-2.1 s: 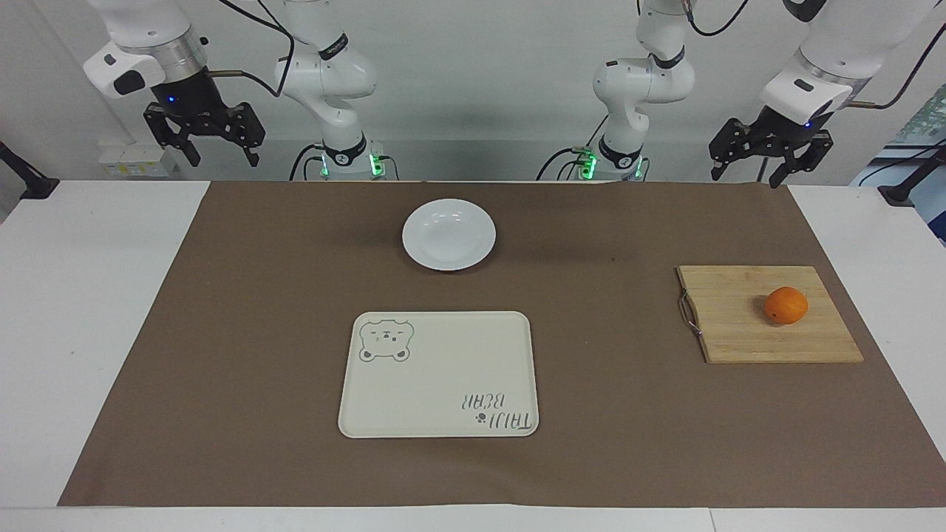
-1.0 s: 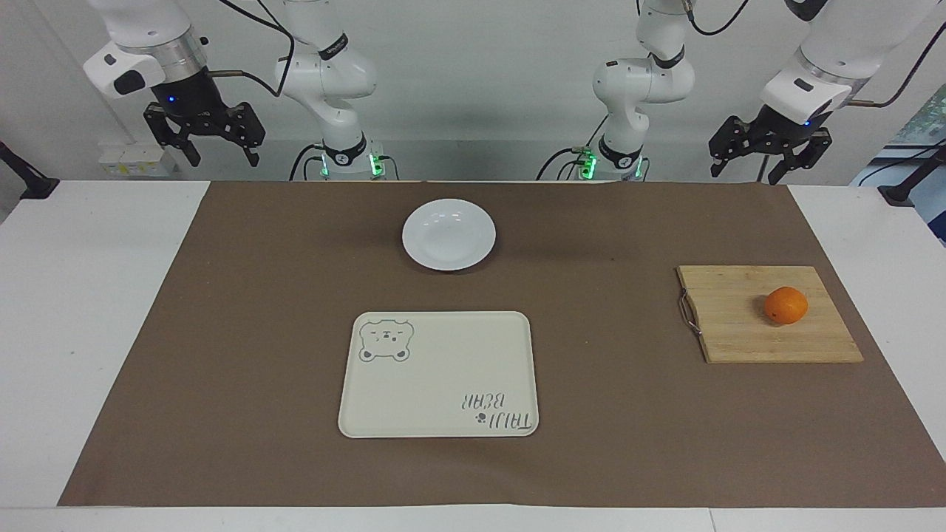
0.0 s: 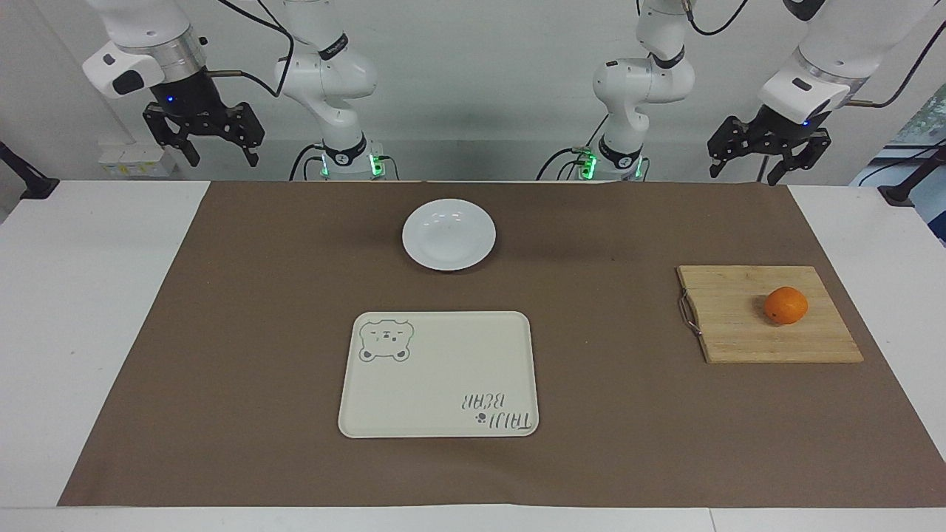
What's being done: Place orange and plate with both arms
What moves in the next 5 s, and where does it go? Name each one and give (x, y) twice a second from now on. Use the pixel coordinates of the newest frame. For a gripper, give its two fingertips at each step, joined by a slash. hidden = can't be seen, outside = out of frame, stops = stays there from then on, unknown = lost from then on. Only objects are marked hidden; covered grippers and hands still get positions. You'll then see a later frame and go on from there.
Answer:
orange: (786, 306) (786, 306) (786, 306) (786, 306) (786, 306) (786, 306) (786, 306) (786, 306) (786, 306) (783, 304) (746, 300)
robot's left gripper: (717, 173)/(771, 179) (718, 173)/(771, 179) (720, 175)/(774, 182) (768, 197)/(823, 201) (801, 255)/(851, 256) (803, 301)/(849, 303) (784, 310)/(826, 313) (774, 311)/(814, 313) (774, 309)/(809, 311) (762, 305)/(799, 309) (673, 294)/(710, 306)

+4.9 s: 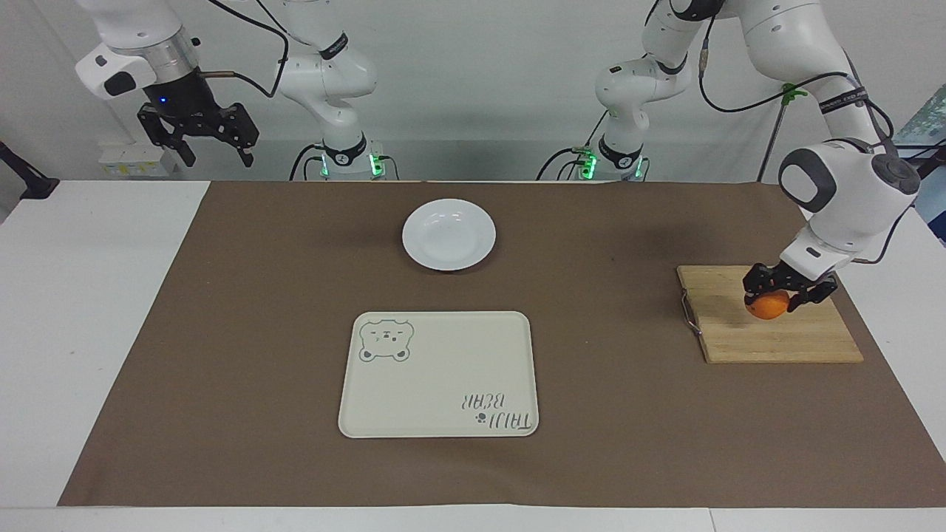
orange: (769, 301) (629, 290) (496, 242) (450, 223) (446, 226) (451, 226) stops
robot's left gripper: (691, 295)/(729, 306) (575, 279)/(610, 291) (474, 237)/(506, 248) (428, 218)/(456, 231) (426, 221)/(458, 236) (458, 229)/(495, 240) (529, 257)/(570, 264) (621, 253)/(666, 264) (682, 203)/(735, 213) (712, 180)/(767, 188) (718, 184)/(774, 191)
robot's right gripper: (193, 161)/(248, 162) (193, 161)/(248, 162) (194, 162)/(248, 162) (194, 162)/(248, 162) (194, 162)/(248, 162) (194, 162)/(248, 163) (200, 163)/(253, 163) (241, 175)/(288, 167) (293, 199)/(331, 183) (327, 220)/(358, 201) (347, 231)/(374, 214)

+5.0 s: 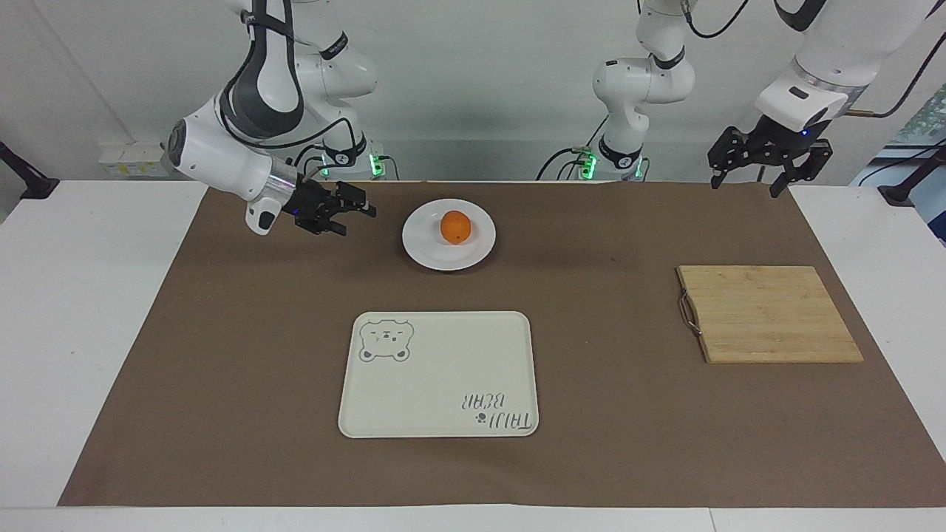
robot's right gripper: (347, 231)/(374, 214) (358, 238)/(383, 220) (381, 241)/(404, 224) (389, 239)/(410, 223) (401, 235)/(421, 220) (411, 234)/(431, 220) (418, 233)/(429, 225) (424, 230)/(425, 229) (425, 231)/(426, 230) (428, 230)/(430, 229) (432, 236)/(433, 235)

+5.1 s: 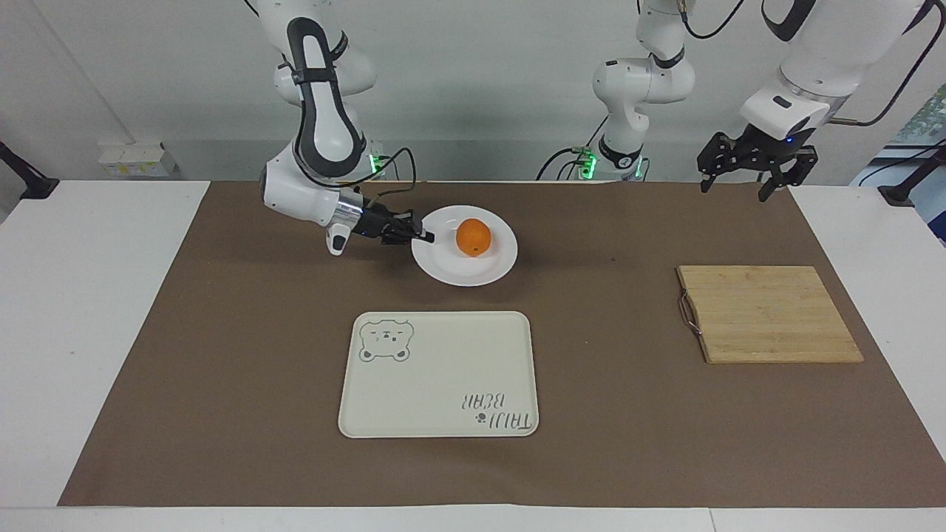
orange: (473, 236) (449, 267) (443, 305) (455, 344) (472, 364) (472, 377) (462, 383) stops
white plate: (464, 245) (438, 275) (430, 316) (440, 354) (452, 368) stops
robot's right gripper: (432, 240)/(433, 239) (404, 268)/(405, 267) (394, 301)/(395, 301) (405, 342)/(406, 341) (418, 350)/(419, 350) (416, 349)/(418, 349) (411, 351)/(417, 351) (377, 350)/(402, 347) (330, 342)/(367, 333) (287, 317)/(332, 311) (260, 272)/(307, 272)

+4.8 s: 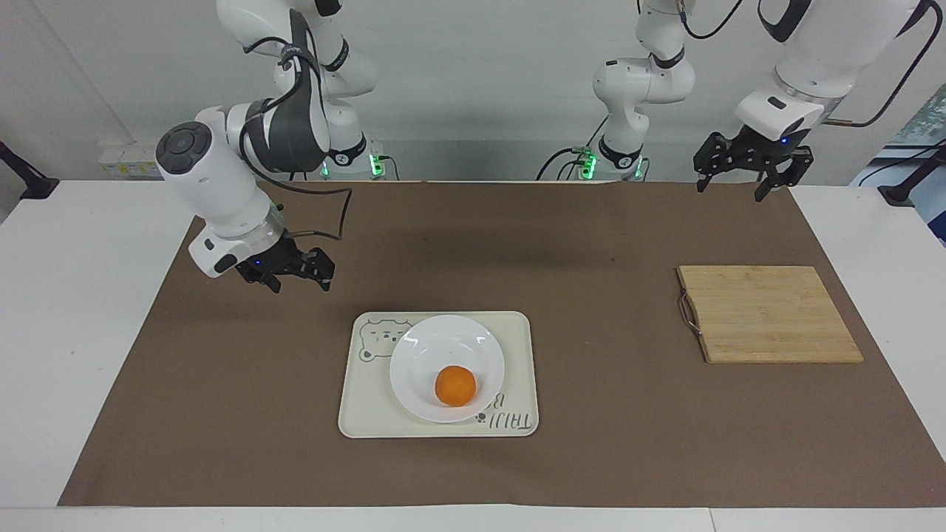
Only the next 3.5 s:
robot's right gripper: (279, 289)/(325, 287) (235, 247)/(282, 249) (206, 226)/(251, 228) (178, 196)/(228, 198) (172, 162)/(226, 162) (195, 157)/(249, 156) (203, 161)/(256, 160) (201, 163)/(255, 163)

